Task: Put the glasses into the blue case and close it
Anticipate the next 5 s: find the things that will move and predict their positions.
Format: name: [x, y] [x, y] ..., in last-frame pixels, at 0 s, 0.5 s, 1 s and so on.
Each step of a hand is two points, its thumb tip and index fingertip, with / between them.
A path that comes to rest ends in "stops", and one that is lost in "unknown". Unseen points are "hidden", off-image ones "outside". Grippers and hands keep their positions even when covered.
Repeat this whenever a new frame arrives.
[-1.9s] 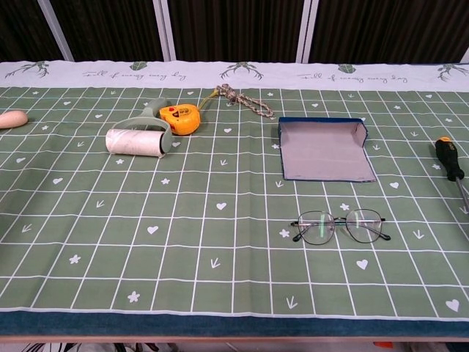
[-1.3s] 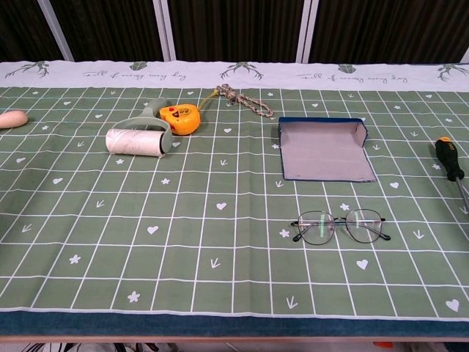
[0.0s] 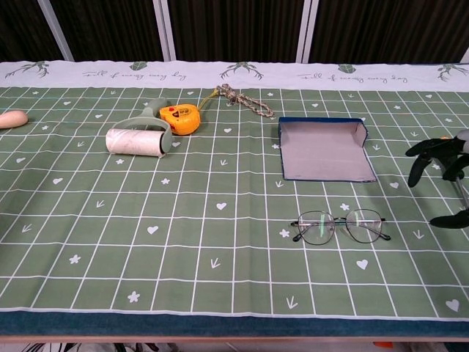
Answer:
wire-frame glasses: [340, 227] [340, 227] [340, 227] [340, 227] [340, 227] [340, 225] [340, 215] [341, 203] [346, 149] [342, 134] [330, 139]
robot hand: [431, 222]/[410, 186] [386, 227]/[372, 194] [353, 225]/[344, 196] [340, 221]/[338, 203] [337, 222]/[338, 212] [336, 220]/[339, 215] [338, 210]/[341, 206] [341, 199]/[342, 195] [345, 145]/[346, 141] [340, 130]/[342, 126] [328, 135]/[329, 131]

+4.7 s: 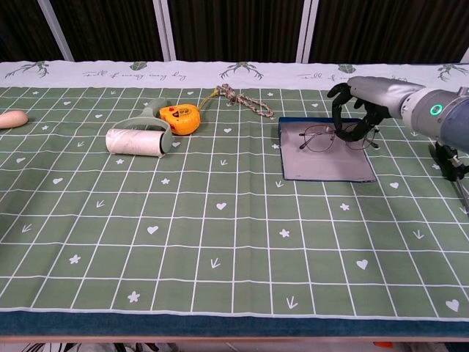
wire-frame glasses: [339, 137] [327, 140] [325, 140] [325, 139] [325, 139] [325, 139] [325, 139] [325, 139] [324, 136] [325, 132] [325, 131]
robot hand: [336, 133]/[339, 129] [325, 136]/[326, 132] [325, 137]/[326, 130] [325, 133]/[319, 110] [332, 114]/[320, 76] [344, 146]/[322, 121] [346, 158]/[325, 135] [343, 159]/[323, 137] [343, 154]/[324, 133] [344, 149]/[326, 128] [345, 166]/[327, 110]

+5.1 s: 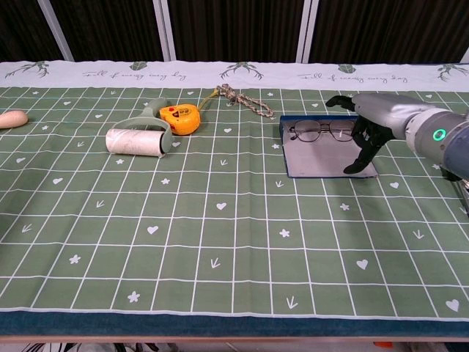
wire-frame glasses: [325, 131] [325, 131] [325, 131] [325, 131] [325, 131] [325, 130] [324, 129] [322, 125] stops
blue glasses case: [327, 147] [327, 147] [327, 147] [327, 147] [327, 147] [326, 145] [325, 144] [322, 135] [321, 128] stops
robot hand: [345, 172]/[327, 105] [357, 185]/[335, 114] [347, 184]/[328, 125] [346, 185]/[328, 125] [344, 183]/[327, 123] [339, 178]/[324, 128] [339, 177]/[325, 136] [341, 162]/[327, 133] [337, 142]/[326, 118] [333, 138]/[328, 127] [331, 142]/[330, 135]

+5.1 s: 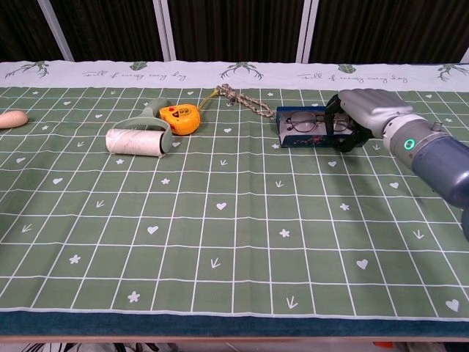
blue glasses case: [320, 127] [318, 134] [313, 139] [306, 138] [299, 134] [296, 134] stops
robot hand: [331, 142]/[331, 136] [326, 142]/[326, 137] [321, 142]/[318, 132] [313, 134]/[311, 123] [305, 124]/[304, 116] [302, 118]/[296, 111] [301, 126]/[288, 81] [310, 136]/[295, 100] [310, 139]/[299, 119] [315, 132]/[302, 104] [331, 120]/[311, 62]

